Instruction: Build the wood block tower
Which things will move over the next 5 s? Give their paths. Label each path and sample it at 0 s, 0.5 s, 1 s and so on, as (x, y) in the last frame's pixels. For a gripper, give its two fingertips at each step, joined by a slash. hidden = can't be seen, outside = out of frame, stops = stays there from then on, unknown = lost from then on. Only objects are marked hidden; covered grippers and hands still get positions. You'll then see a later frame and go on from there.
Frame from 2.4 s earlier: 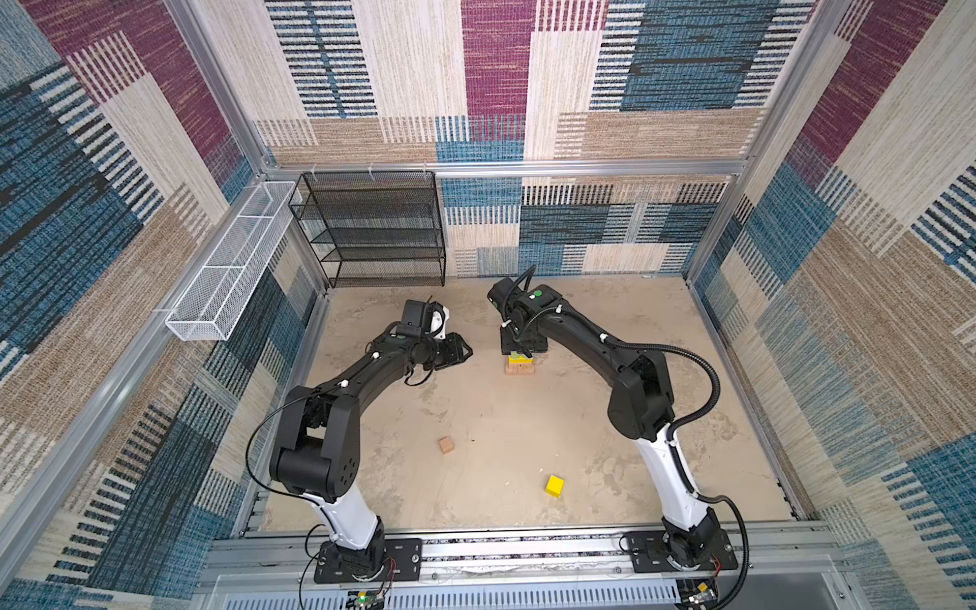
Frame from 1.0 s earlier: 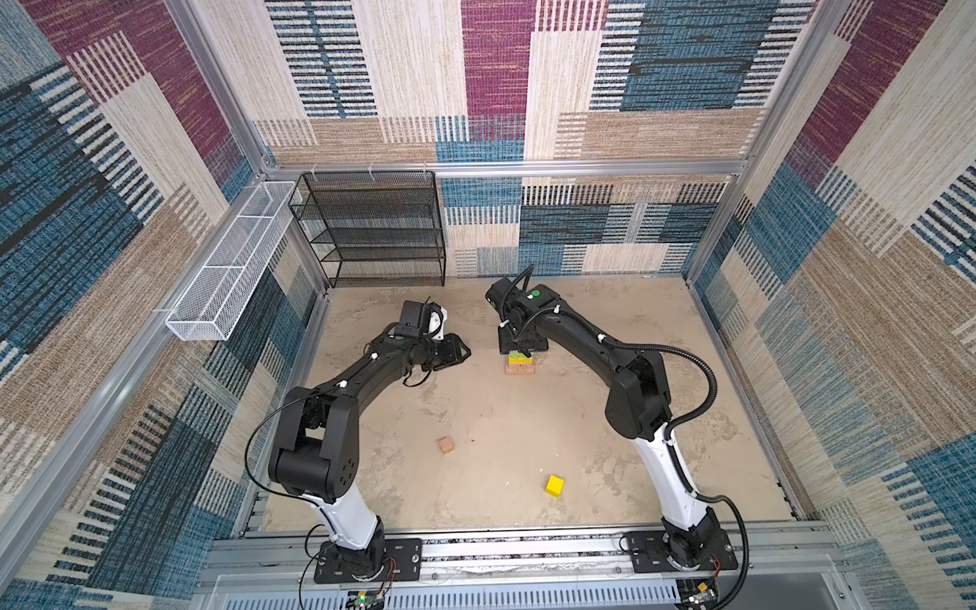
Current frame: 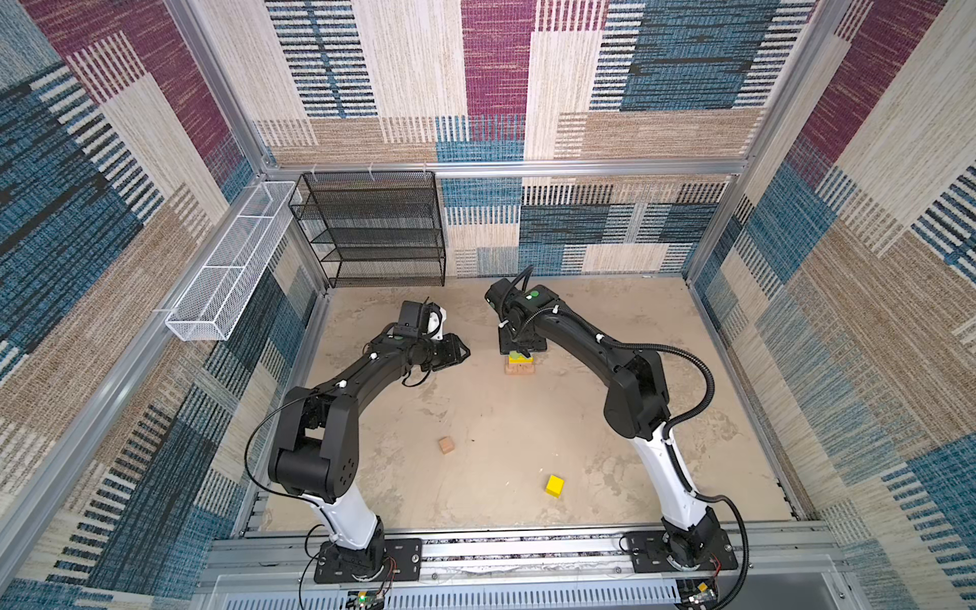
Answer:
robot's left gripper: (457, 357)/(469, 353) (457, 357)/(470, 353) (456, 357)/(468, 352) (449, 354)/(462, 350) (444, 357)/(458, 353) (468, 359)/(483, 358) (488, 384)/(507, 387) (504, 417)/(532, 431) (534, 440)/(560, 462) (543, 463)/(569, 489) (541, 474)/(568, 495)
robot's right gripper: (509, 348)/(533, 346) (506, 348)/(535, 345) (507, 334)/(542, 334) (528, 343)/(567, 346) (573, 324)/(612, 339) (609, 312)/(644, 335) (643, 327)/(670, 355) (611, 330)/(638, 353) (602, 331)/(625, 351) stops

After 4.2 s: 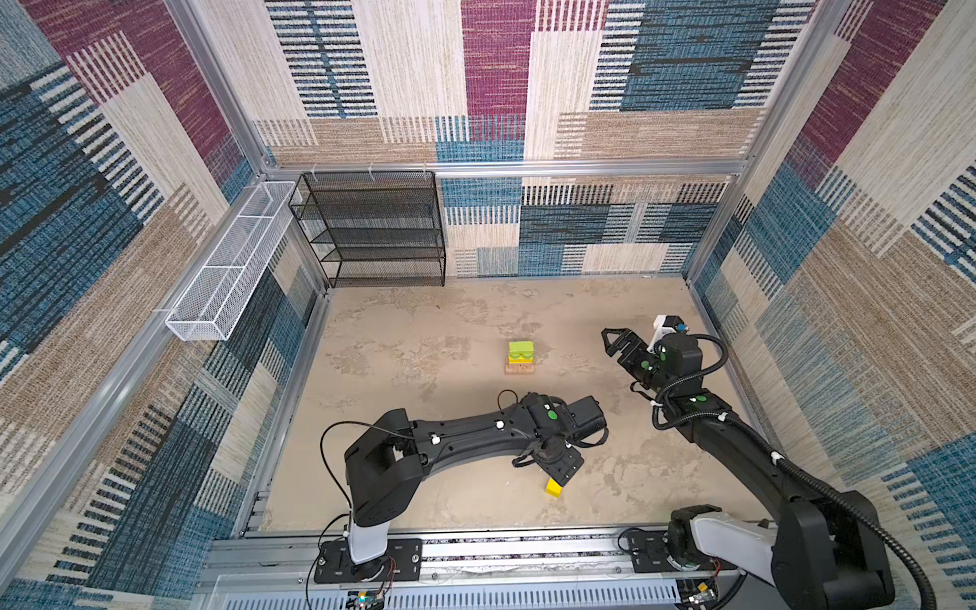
robot's left gripper: (540, 448)/(566, 472) (541, 470)/(568, 495) (542, 477)/(567, 496) (544, 480)/(564, 495) (545, 482)/(561, 494) (546, 482)/(558, 491) (531, 441)/(544, 447) (527, 361)/(540, 365) (519, 341)/(531, 343) stops

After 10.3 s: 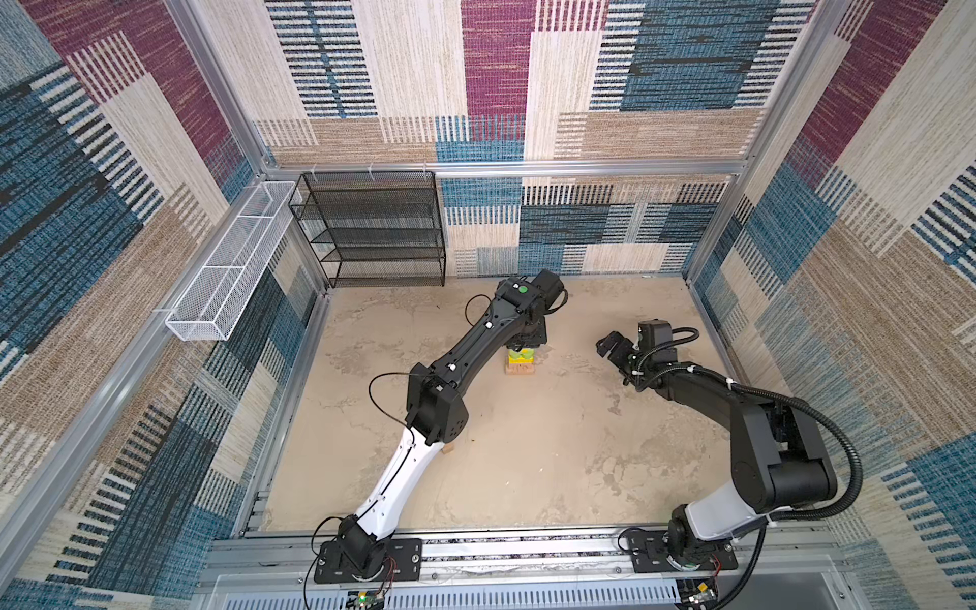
robot's left gripper: (516, 343)/(527, 343) (516, 343)/(528, 342) (515, 343)/(529, 342) (515, 343)/(529, 342) (516, 341)/(529, 341) (515, 341)/(530, 341) (516, 342)/(529, 342) (515, 342)/(529, 342) (511, 341)/(534, 340) (504, 333)/(543, 330) (496, 316)/(538, 317)

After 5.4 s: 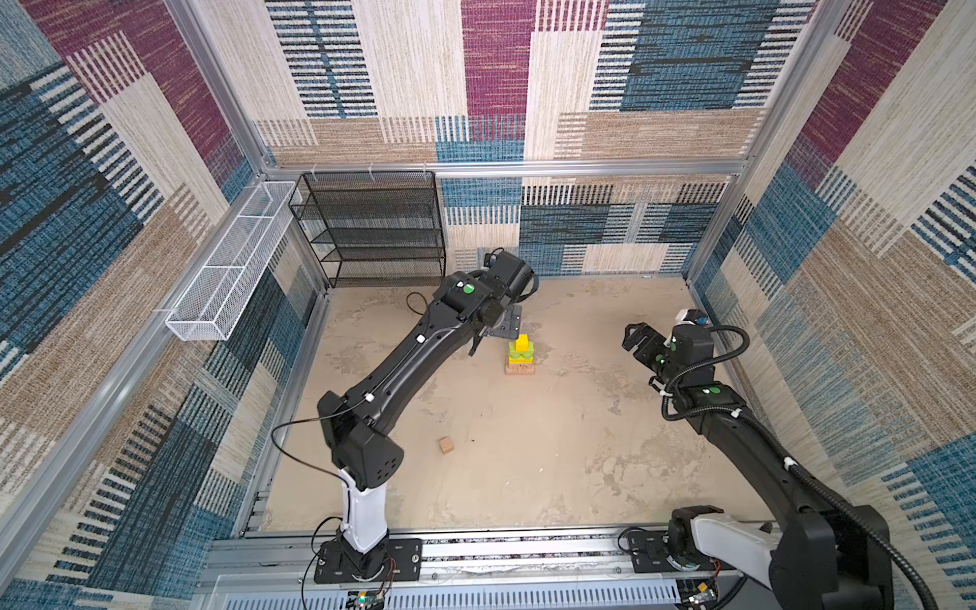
robot's left gripper: (461, 316)/(505, 323) (425, 339)/(471, 340) (402, 354)/(445, 350) (388, 366)/(427, 355) (377, 371)/(413, 357) (366, 376)/(404, 361) (359, 380)/(397, 364) stops
robot's right gripper: (628, 327)/(657, 349) (610, 316)/(643, 332) (563, 316)/(600, 325) (507, 335)/(550, 335) (452, 378)/(496, 364) (450, 421)/(484, 400) (437, 446)/(463, 427) (436, 451)/(456, 435) (432, 455)/(451, 441) stops

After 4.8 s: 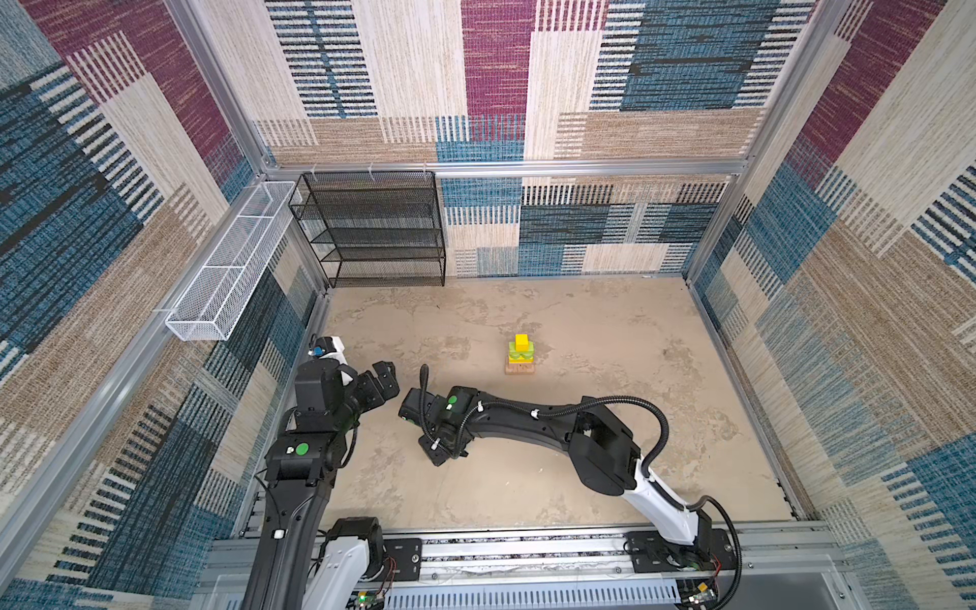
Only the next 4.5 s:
robot's right gripper: (434, 455)/(450, 443) (440, 452)/(452, 442) (440, 448)/(449, 441) (451, 408)/(460, 402) (497, 359)/(507, 356) (518, 339)/(528, 338) stops

